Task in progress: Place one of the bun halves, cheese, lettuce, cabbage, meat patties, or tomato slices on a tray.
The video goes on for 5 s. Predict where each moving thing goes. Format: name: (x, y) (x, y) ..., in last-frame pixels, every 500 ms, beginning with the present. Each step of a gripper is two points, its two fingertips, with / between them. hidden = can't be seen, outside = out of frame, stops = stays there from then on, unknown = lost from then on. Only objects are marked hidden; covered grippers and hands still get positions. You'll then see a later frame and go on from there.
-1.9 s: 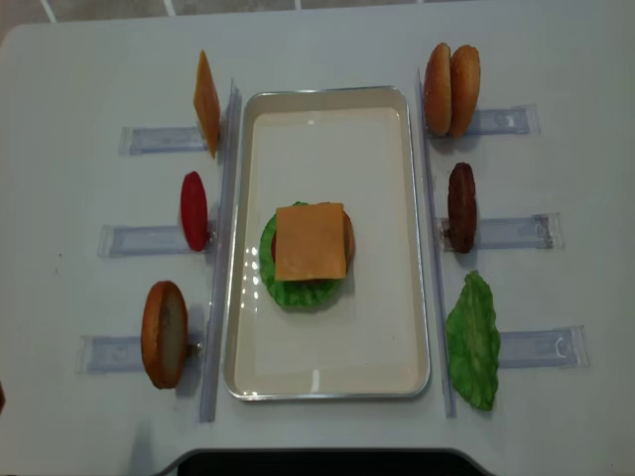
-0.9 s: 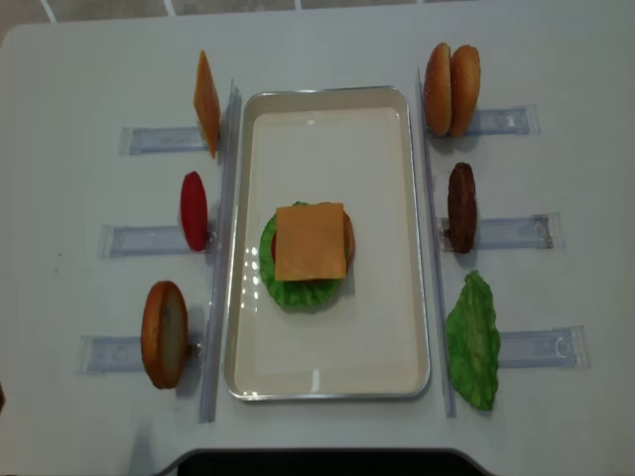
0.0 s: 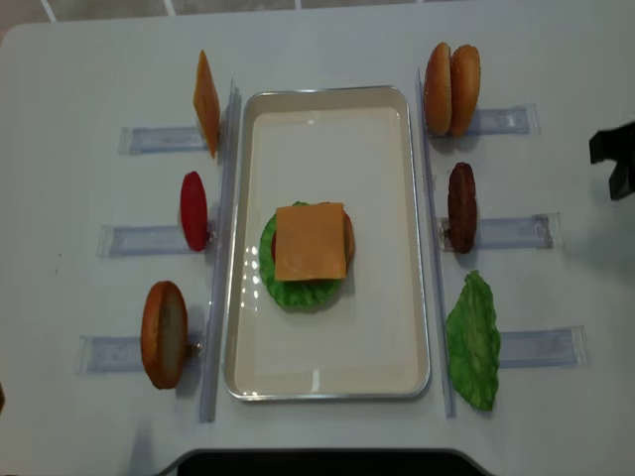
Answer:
sesame top bun: (438, 89) (438, 89) (438, 89) (438, 89) (438, 89) (437, 89) (437, 89) (437, 89) (437, 89) (436, 87) (437, 65)
black gripper: (612, 199)/(633, 200) (579, 109)/(608, 111) (527, 42)/(560, 43) (433, 44)/(467, 41) (426, 46)/(459, 42) (415, 69)/(447, 63) (417, 77)/(450, 70) (419, 76)/(452, 68) (419, 74)/(451, 64) (420, 80)/(447, 71) (426, 59)/(446, 51)

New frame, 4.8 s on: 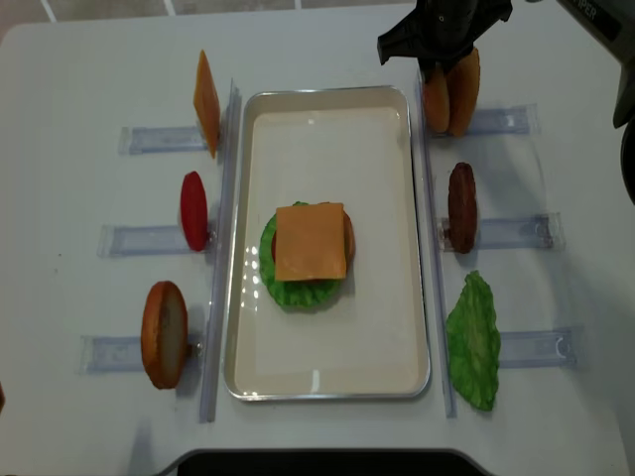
sesame top bun: (436, 86) (437, 40) (402, 142) (359, 211) (315, 183) (296, 212) (293, 230) (291, 241) (295, 244) stops
black gripper: (426, 81)/(446, 73) (426, 32)/(445, 24) (390, 130)/(410, 121) (351, 200)/(372, 193) (320, 167)/(334, 172) (301, 194)/(315, 201) (296, 214)/(310, 220) (297, 217)/(312, 224) (313, 196)/(336, 204) (357, 157)/(391, 162) (439, 98)/(485, 93)

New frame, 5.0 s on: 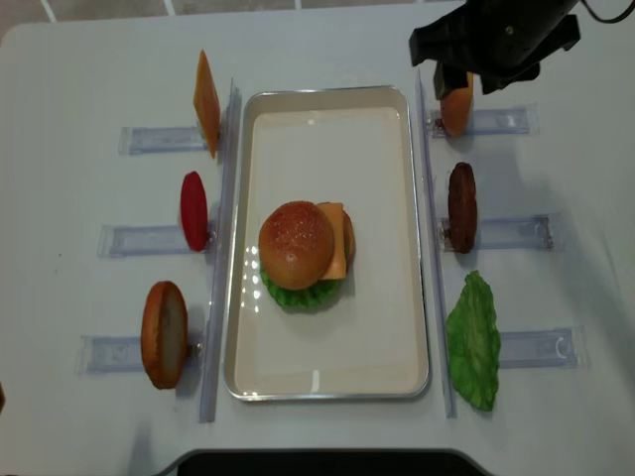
black gripper: (439, 98)/(485, 93) (557, 86)/(607, 82) outside outside outside outside outside outside outside outside outside

